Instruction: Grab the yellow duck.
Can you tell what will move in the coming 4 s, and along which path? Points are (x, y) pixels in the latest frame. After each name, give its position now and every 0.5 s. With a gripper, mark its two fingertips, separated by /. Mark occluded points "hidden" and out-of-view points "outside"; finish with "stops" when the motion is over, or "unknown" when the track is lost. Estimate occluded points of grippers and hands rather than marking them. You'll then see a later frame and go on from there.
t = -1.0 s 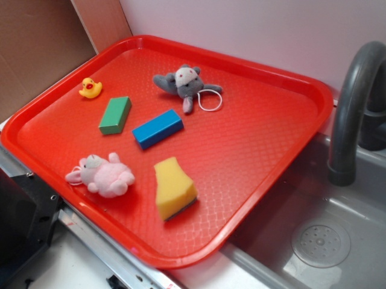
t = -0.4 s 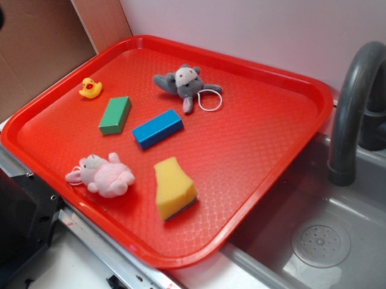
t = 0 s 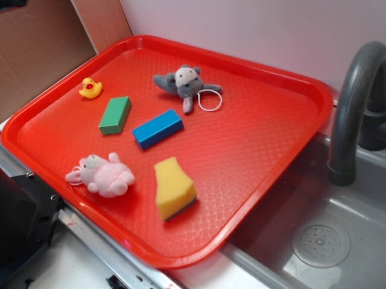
yellow rubber duck: (90, 89) (90, 89) (90, 89) (90, 89) (90, 89) (95, 86) (98, 84) (84, 65) (93, 31)
robot's right gripper: outside/(34, 15) (43, 26)/(99, 6) (61, 40)/(106, 23) (66, 70)/(107, 56) (79, 89)/(117, 77) (79, 98)/(115, 87) (95, 99)/(120, 90) (84, 65)/(109, 64) (100, 33)/(119, 45)

